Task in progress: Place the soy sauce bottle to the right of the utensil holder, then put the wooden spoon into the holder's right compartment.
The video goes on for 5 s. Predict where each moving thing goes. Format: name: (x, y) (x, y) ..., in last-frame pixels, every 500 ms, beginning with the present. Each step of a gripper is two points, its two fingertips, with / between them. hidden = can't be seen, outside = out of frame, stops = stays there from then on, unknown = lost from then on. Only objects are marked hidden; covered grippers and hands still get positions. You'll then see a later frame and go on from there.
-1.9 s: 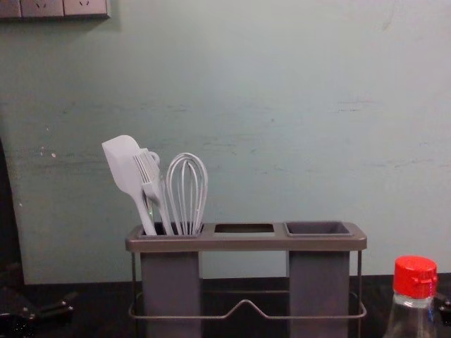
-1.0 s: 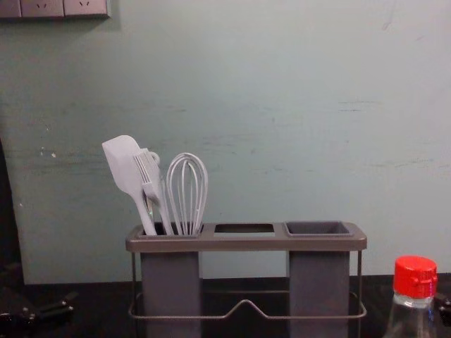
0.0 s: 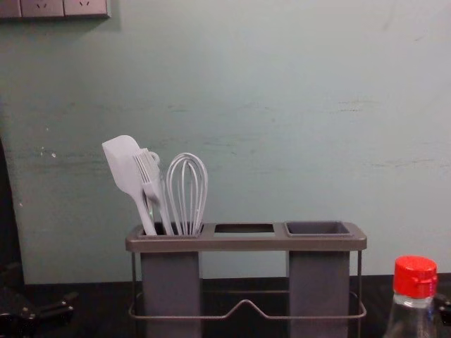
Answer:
soy sauce bottle with red cap: (413, 303) (413, 303) (413, 303) (413, 303) (413, 303) (413, 303) (413, 303) (413, 303) (414, 301) (422, 294) (430, 287)
robot's right gripper: (437, 301)/outside (437, 301)/outside (437, 301)/outside outside outside outside (410, 317)/(449, 276) (371, 307)/(412, 270) (379, 291)/(406, 270) (393, 274)/(410, 261) (425, 240)/(442, 230)

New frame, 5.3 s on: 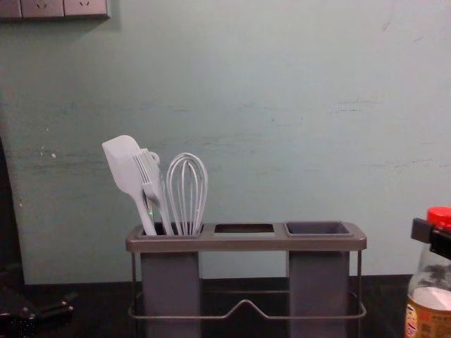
soy sauce bottle with red cap: (435, 283) (416, 283) (397, 282) (387, 283) stops
robot's right gripper: (417, 229)/(434, 222) (387, 229)/(405, 225) (378, 228)/(396, 224) (381, 213)/(420, 205) (395, 231)/(445, 215) (368, 308)/(420, 273) outside outside outside outside outside

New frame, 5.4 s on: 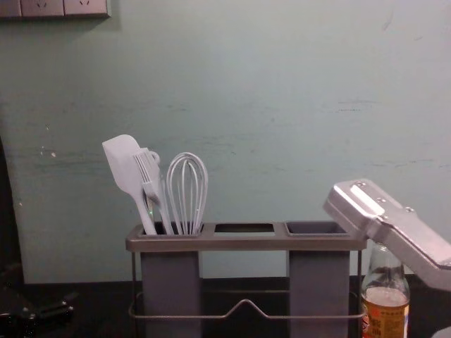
wooden spoon: hidden hidden hidden hidden (360, 275) (373, 238) (352, 205) (331, 172) (326, 163) (325, 160) (324, 157)
robot's right gripper: outside outside outside outside (299, 250)/(351, 217) (315, 200)/(368, 171) (289, 169)/(335, 143) (278, 132)/(328, 107) (279, 112)/(331, 88) stops

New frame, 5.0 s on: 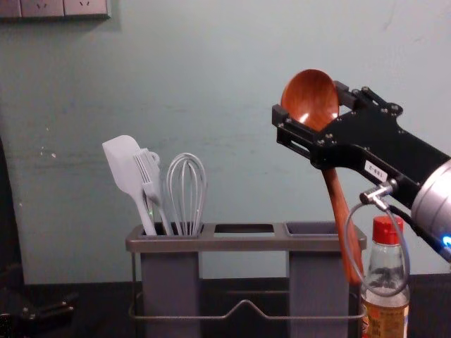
wooden spoon: (324, 157) (312, 153) (300, 148) (290, 152) (293, 176) (298, 197) (299, 230) stops
robot's right gripper: (277, 114)/(330, 90) (263, 80)/(309, 57) (252, 83)/(295, 62) (245, 118)/(287, 96) (250, 143)/(291, 121) (254, 156)/(295, 134) (253, 139)/(305, 114) (265, 147)/(320, 122) (286, 224)/(345, 195) (291, 251)/(351, 222) (295, 249)/(356, 220)

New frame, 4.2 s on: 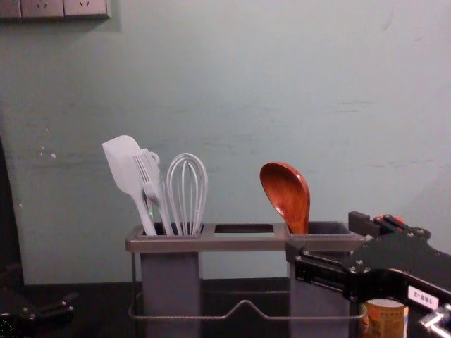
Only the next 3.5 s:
robot's right gripper: (291, 251)/(350, 221) (291, 251)/(350, 221) (341, 266)/(405, 238) outside outside stops

